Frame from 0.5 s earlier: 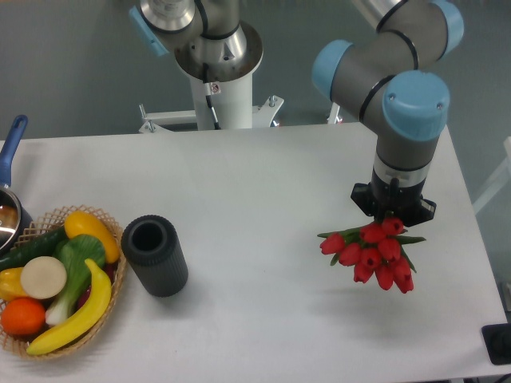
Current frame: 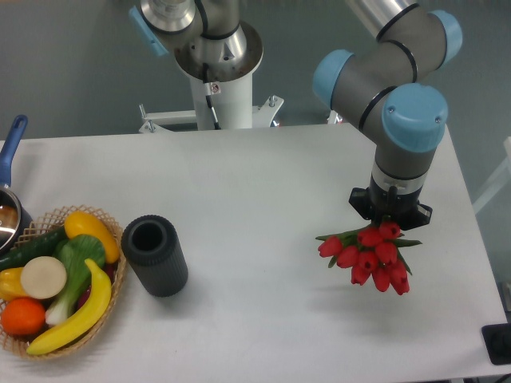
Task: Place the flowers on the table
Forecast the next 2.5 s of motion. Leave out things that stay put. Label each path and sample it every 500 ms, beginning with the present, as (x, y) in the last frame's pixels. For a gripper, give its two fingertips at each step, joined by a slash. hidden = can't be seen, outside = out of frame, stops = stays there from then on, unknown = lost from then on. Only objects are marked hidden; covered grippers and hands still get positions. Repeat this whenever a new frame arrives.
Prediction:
bunch of red tulips: (370, 251) (359, 253) (343, 263) (335, 274) stops
gripper: (387, 231)/(381, 230) (375, 233)/(369, 231) (360, 245)/(353, 242) (360, 257)/(340, 248) (368, 258)/(334, 245) (386, 241)/(343, 228)

